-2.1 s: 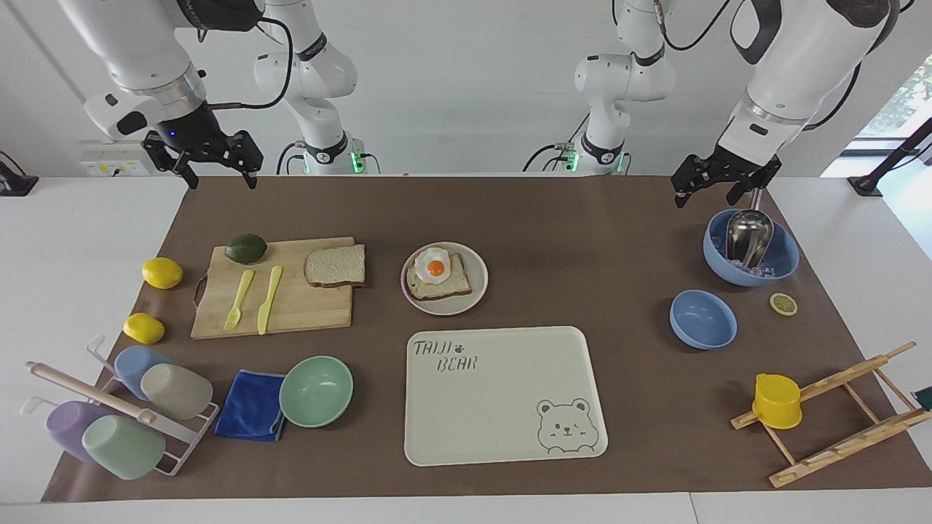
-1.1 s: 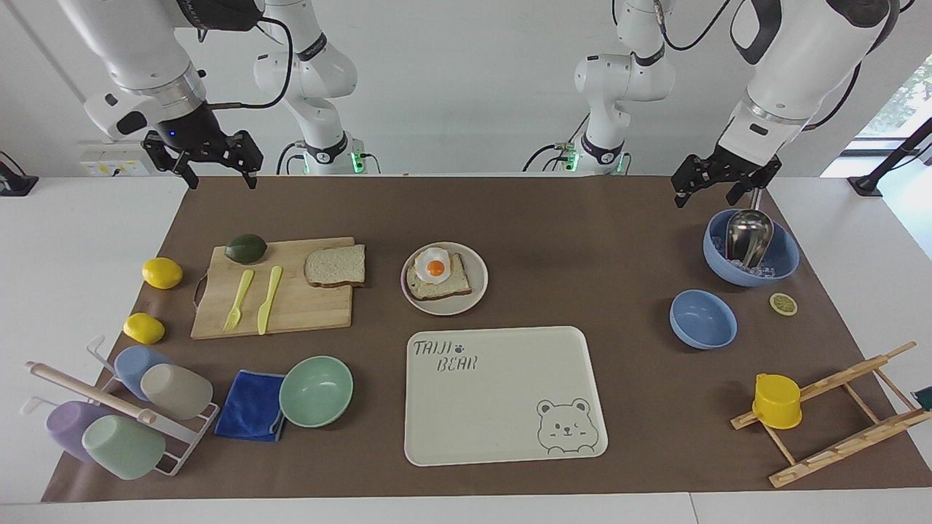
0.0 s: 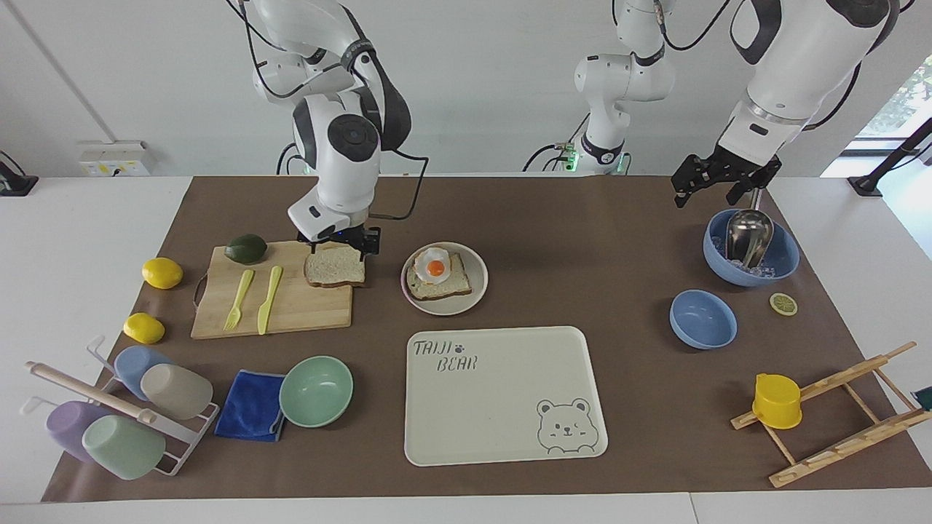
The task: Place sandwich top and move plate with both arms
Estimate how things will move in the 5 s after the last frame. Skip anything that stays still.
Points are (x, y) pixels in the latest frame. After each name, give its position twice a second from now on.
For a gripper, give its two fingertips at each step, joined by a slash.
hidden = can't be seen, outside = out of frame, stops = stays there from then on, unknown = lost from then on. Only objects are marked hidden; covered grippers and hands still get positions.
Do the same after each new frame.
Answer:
plain bread slice: (335, 265) (335, 265) (335, 265) (335, 265) (335, 266) (335, 268) (325, 265) (325, 238) (344, 215) (377, 217) (421, 258)
robot's right gripper: (311, 247)/(356, 254) (348, 257)/(386, 262) (345, 258)/(382, 265) (341, 258)/(377, 264) (336, 260)/(368, 266) (341, 261)/(362, 265) (343, 258)/(349, 260) (338, 223)/(344, 224) (355, 187)/(361, 188) (406, 208)/(412, 208) (427, 243)/(432, 244)

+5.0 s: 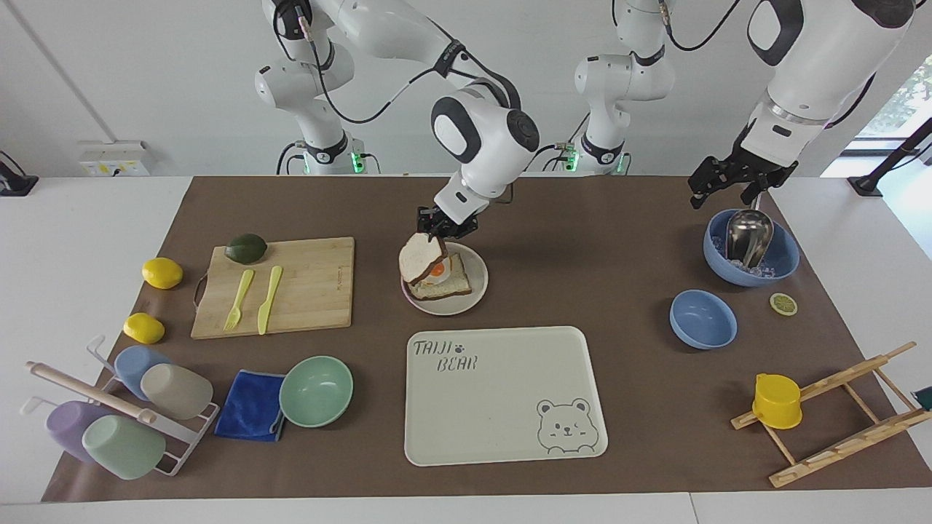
plain bread slice: (421, 258) (423, 264) (430, 268) stops
robot's left gripper: (698, 204)/(745, 199) (702, 204)/(749, 199) (704, 207)/(750, 202) (701, 211)/(746, 205) (696, 213)/(740, 209) (677, 226)/(719, 223) (616, 244)/(654, 247) (542, 274)/(578, 279) (497, 289)/(531, 296) (485, 284)/(519, 292) (482, 282)/(511, 288)
robot's right gripper: (427, 242)/(433, 243) (432, 250)/(438, 251) (441, 254)/(447, 255) (445, 256)/(456, 258) (438, 252)/(475, 259) (411, 253)/(453, 260) (305, 235)/(353, 240) (232, 207)/(284, 208) (225, 188)/(277, 189) (205, 184)/(258, 184) (200, 185)/(254, 184)

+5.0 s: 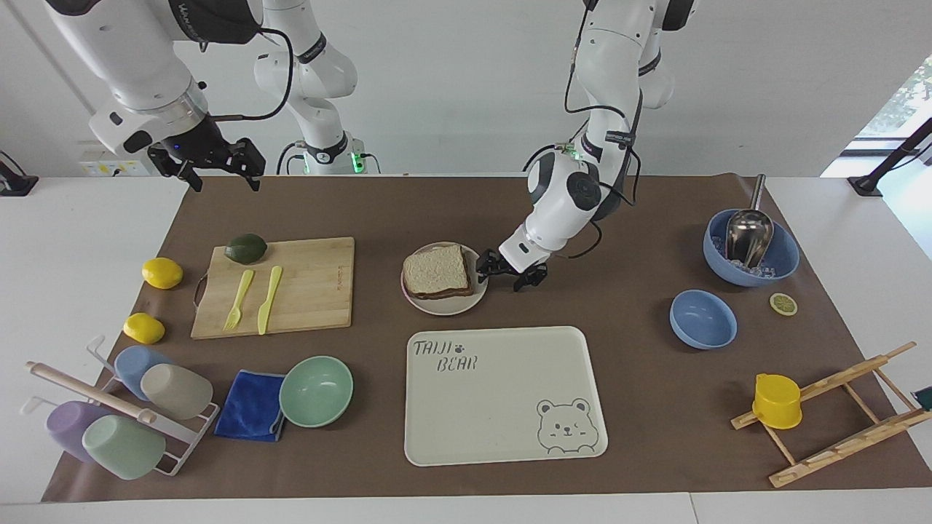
plain bread slice: (435, 271) (436, 271) (439, 272) (444, 279) (466, 288) (487, 320) (498, 359) (497, 381) (493, 387) stops
round white plate: (444, 278) (445, 278) (447, 280) (451, 281) (472, 288) (493, 319) (504, 357) (503, 378) (499, 385) stops
bread slice with egg topping: (440, 277) (440, 277) (443, 277) (447, 279) (467, 288) (488, 319) (499, 358) (498, 379) (495, 386) stops
fried egg: hidden hidden hidden (442, 266) (459, 272) (478, 301) (488, 338) (486, 359) (483, 366) stops
robot's left gripper: (481, 281)/(512, 288) (478, 280)/(498, 283) (487, 281)/(488, 281) (489, 279)/(490, 279) (514, 280)/(515, 280) (545, 304)/(546, 304) (551, 353)/(552, 353) (548, 369)/(549, 369) (543, 372)/(544, 372) (533, 369)/(555, 366) (551, 351)/(586, 346)

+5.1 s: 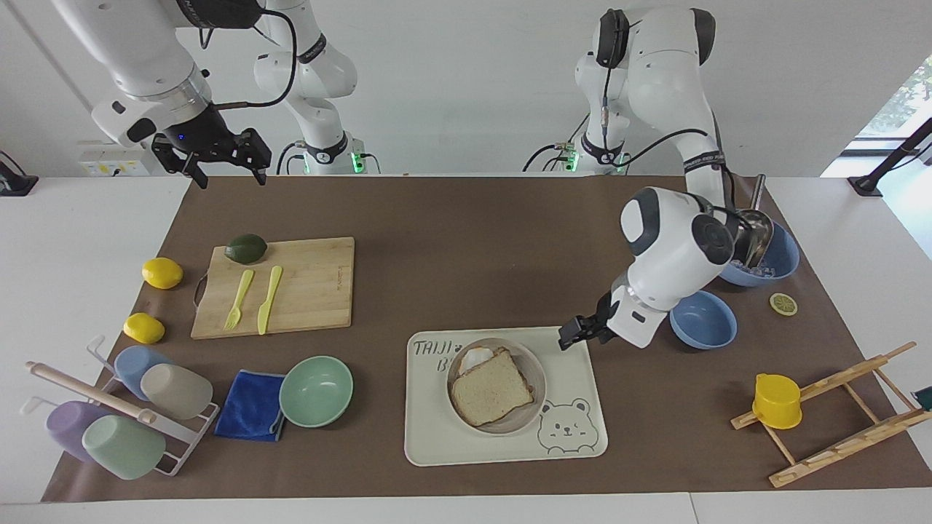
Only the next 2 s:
robot's left gripper: (563, 346)/(598, 340) (634, 292)/(674, 284) (677, 231)/(721, 222) (684, 186)/(728, 182) (674, 199)/(718, 196)

